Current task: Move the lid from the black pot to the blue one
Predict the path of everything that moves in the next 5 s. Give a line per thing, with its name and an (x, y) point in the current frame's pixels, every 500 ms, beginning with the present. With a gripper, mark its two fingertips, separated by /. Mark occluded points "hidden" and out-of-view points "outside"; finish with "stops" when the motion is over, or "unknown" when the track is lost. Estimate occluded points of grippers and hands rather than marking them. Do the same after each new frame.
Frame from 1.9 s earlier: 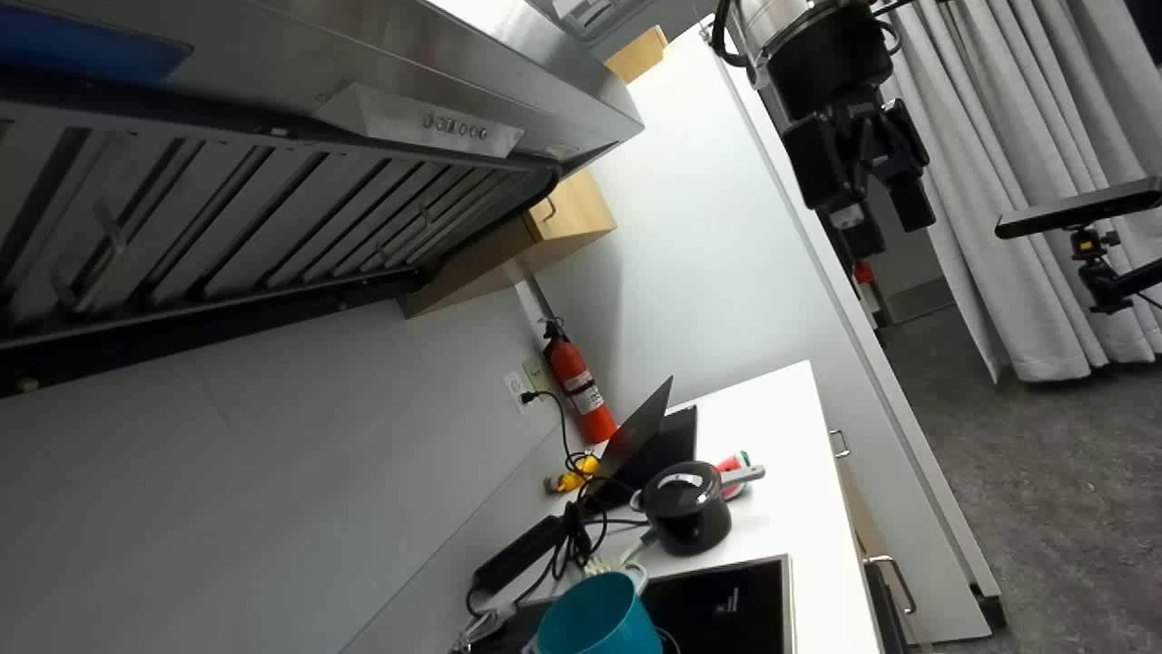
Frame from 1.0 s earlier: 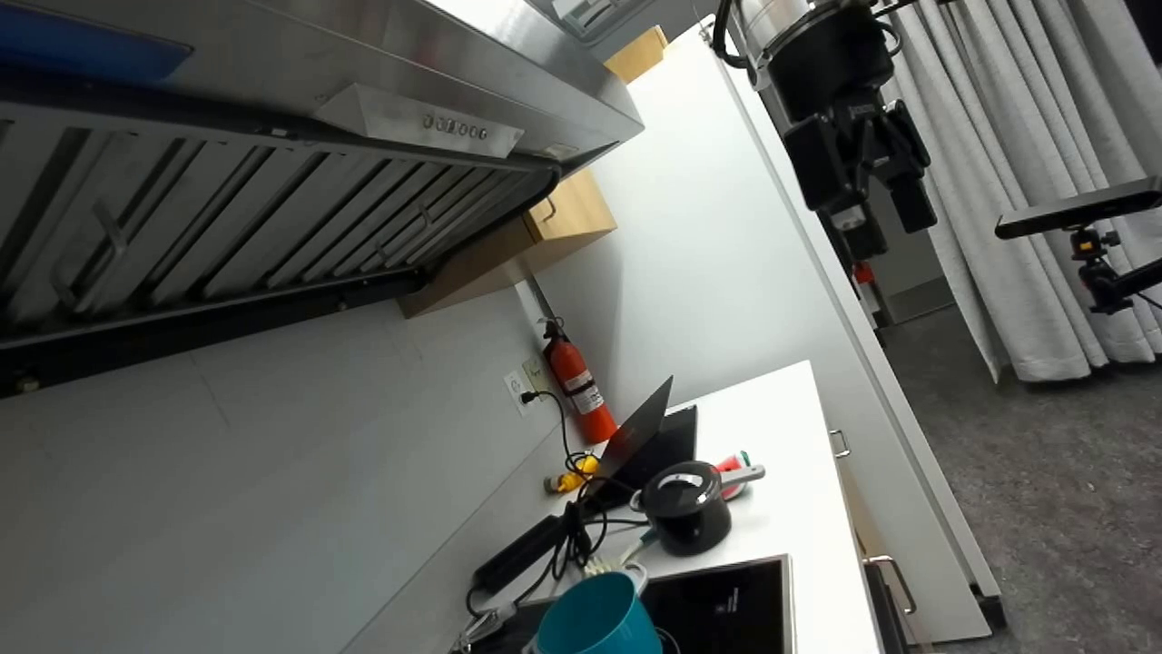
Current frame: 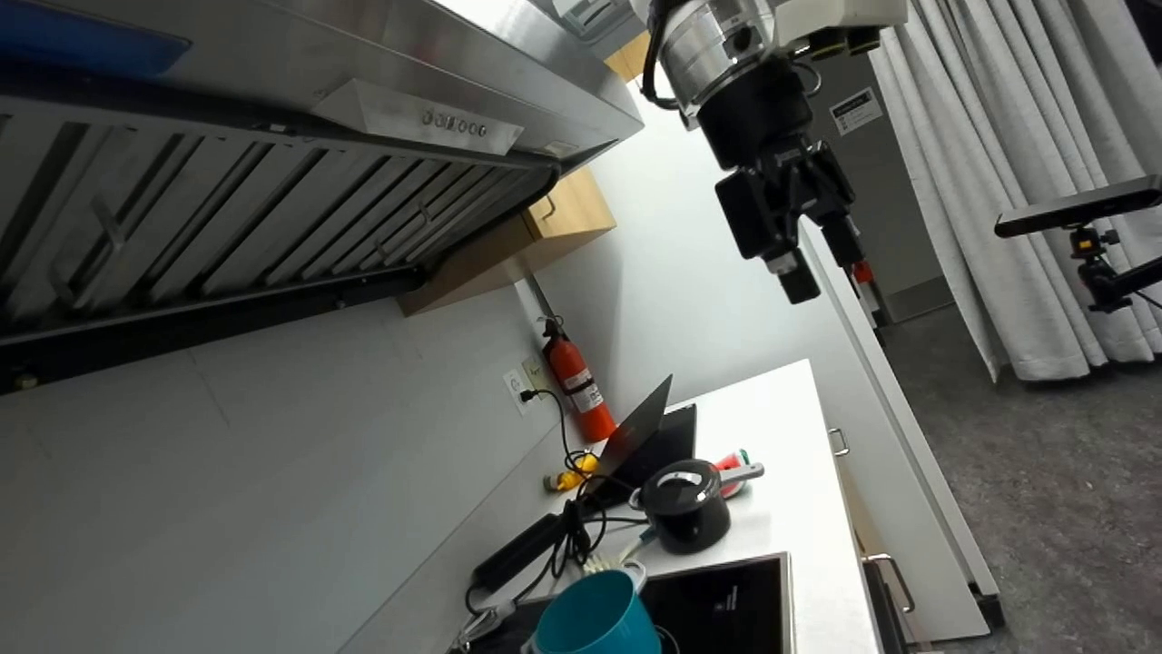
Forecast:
gripper: (851, 264)/(809, 299) (853, 279)/(815, 320) (854, 281)/(816, 321) (862, 309)/(825, 353) (834, 366)/(794, 411) (778, 406)/(734, 448) (729, 376)/(695, 418) (703, 385)/(680, 427) (691, 406)/(674, 447) (695, 427)/(678, 469) (694, 438)/(675, 480)

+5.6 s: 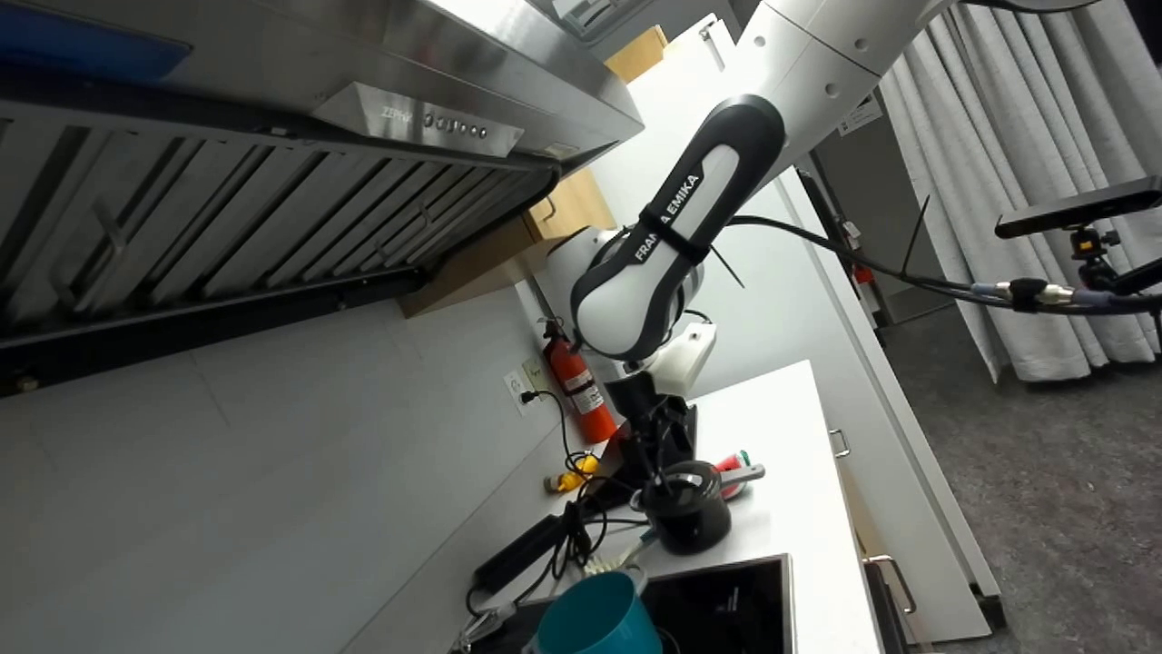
glass pot lid: (681, 489) (681, 488) (677, 485) (668, 485) (640, 501) (603, 526) (581, 557) (585, 592) (587, 604) stops
gripper: (687, 451)/(668, 492) (692, 465)/(678, 495) (684, 474)/(680, 480) (677, 473)/(674, 480) (640, 482)/(636, 489) (606, 510)/(602, 518) (585, 542)/(581, 552) (588, 573)/(584, 583) (590, 573)/(581, 595) (592, 538)/(568, 595) (579, 509)/(543, 564)

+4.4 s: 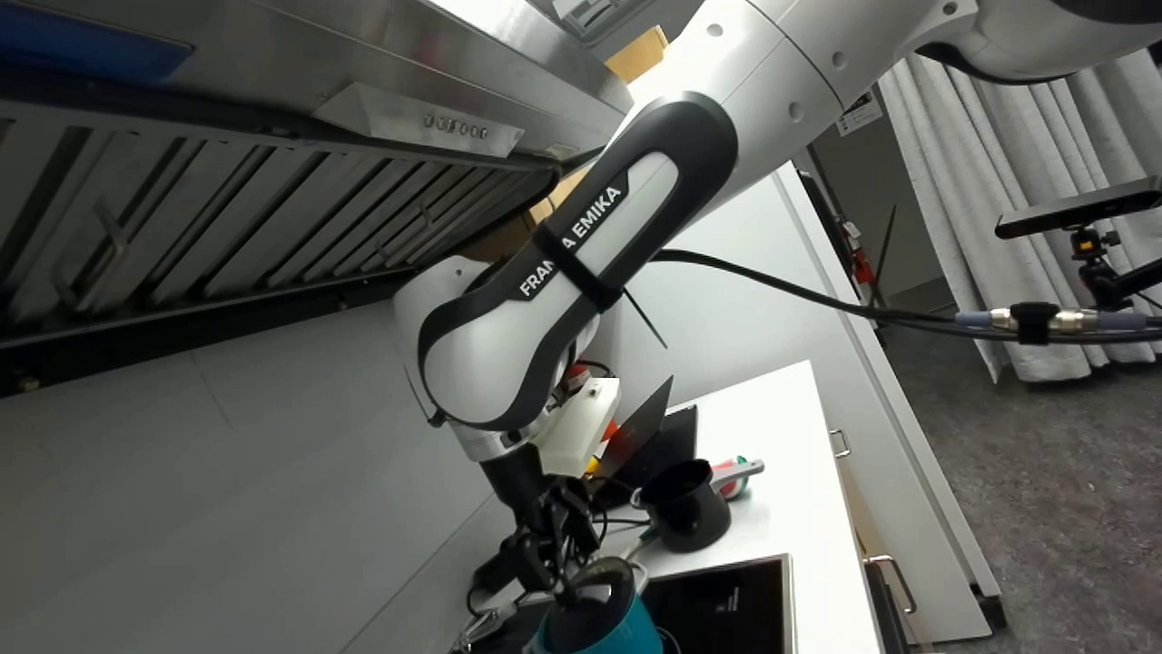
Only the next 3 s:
gripper: (593, 547)/(573, 598) (579, 513)/(544, 570) (601, 500)/(563, 552) (667, 483)/(631, 534) (732, 451)/(696, 504) (803, 421)/(775, 486) (821, 400)/(796, 467)

